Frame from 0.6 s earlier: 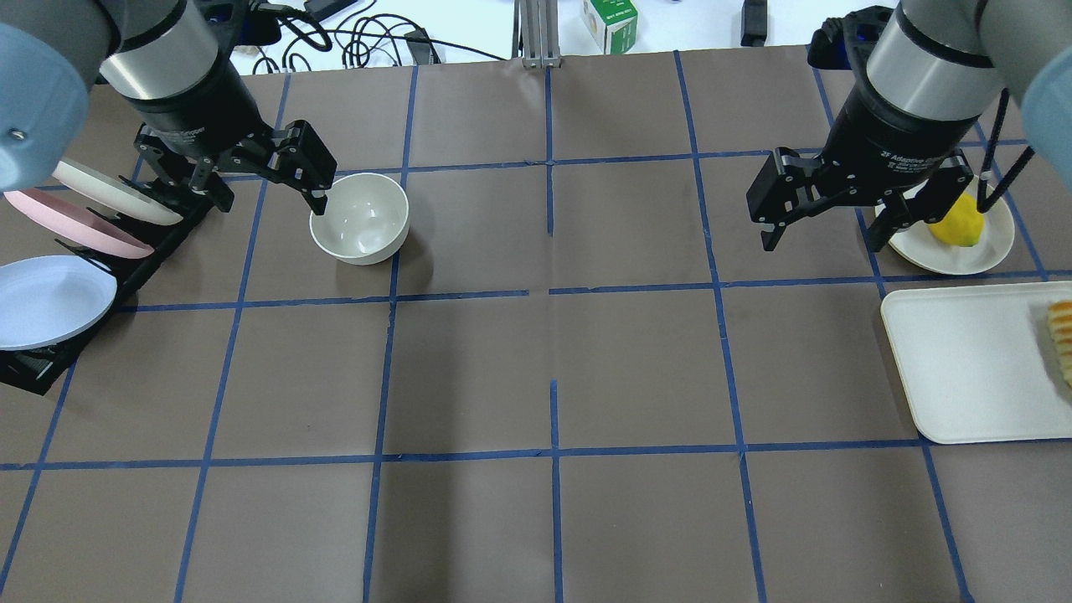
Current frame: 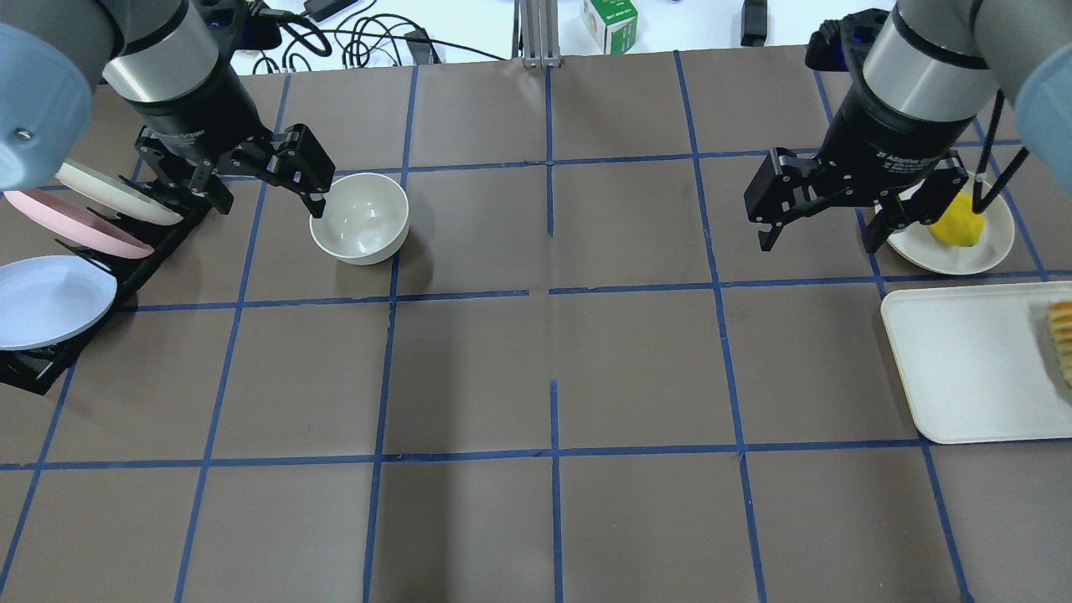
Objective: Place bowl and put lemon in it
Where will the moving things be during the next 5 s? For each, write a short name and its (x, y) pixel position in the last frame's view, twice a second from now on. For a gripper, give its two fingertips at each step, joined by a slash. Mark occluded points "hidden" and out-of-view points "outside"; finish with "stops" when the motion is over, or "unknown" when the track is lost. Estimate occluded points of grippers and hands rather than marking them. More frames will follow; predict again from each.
white bowl: (360, 218) (360, 218) (360, 218) (361, 217) (368, 216) (389, 217) (503, 252) (532, 260) (541, 261) stops
yellow lemon: (955, 218) (955, 218) (955, 218) (955, 218) (955, 218) (955, 218) (953, 222) (953, 215) (886, 205) (758, 194) (665, 210)
robot's left gripper: (236, 207)/(318, 208) (250, 193)/(316, 193) (287, 217)/(342, 215) (308, 229)/(357, 227) (331, 228)/(336, 227) (365, 229)/(365, 229) (463, 265)/(463, 265) (494, 269)/(494, 269) (485, 260)/(501, 255) (350, 209)/(412, 201) (254, 188)/(332, 182)
robot's right gripper: (766, 244)/(861, 246) (801, 219)/(892, 227) (864, 183)/(941, 186) (910, 190)/(977, 182) (913, 200)/(970, 181) (925, 221)/(975, 199) (926, 228)/(965, 212) (936, 221)/(973, 211) (882, 194)/(927, 191) (738, 186)/(785, 187) (603, 207)/(648, 212)

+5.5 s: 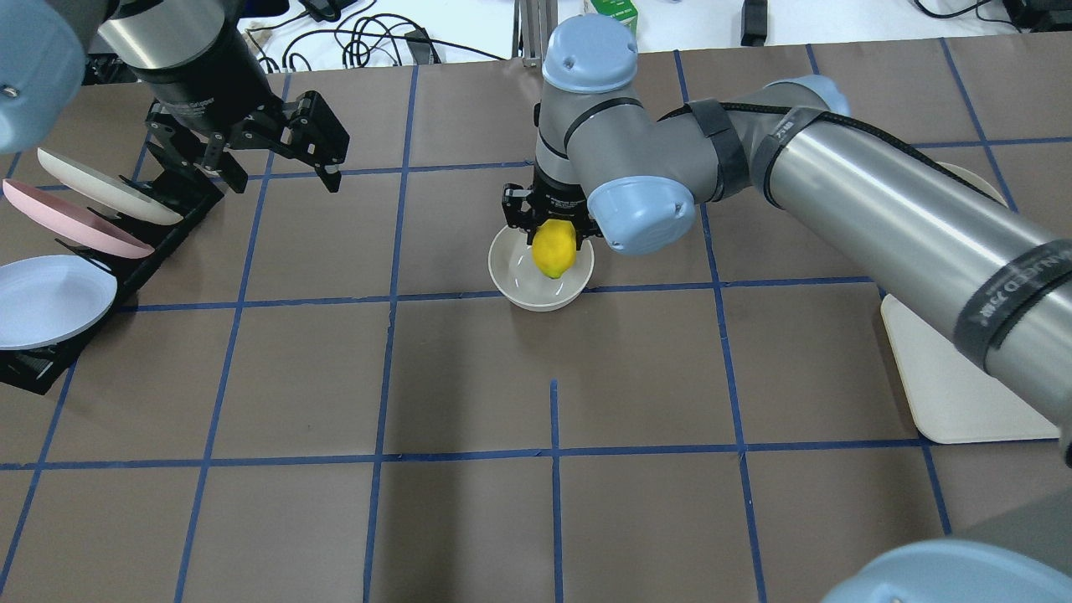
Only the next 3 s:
robot's right gripper: (533, 241)/(575, 246) (526, 253)/(566, 257) (527, 262)/(566, 266) (525, 245)/(585, 251) (627, 202)/(700, 208) (731, 198)/(818, 206) (757, 212)/(848, 216)

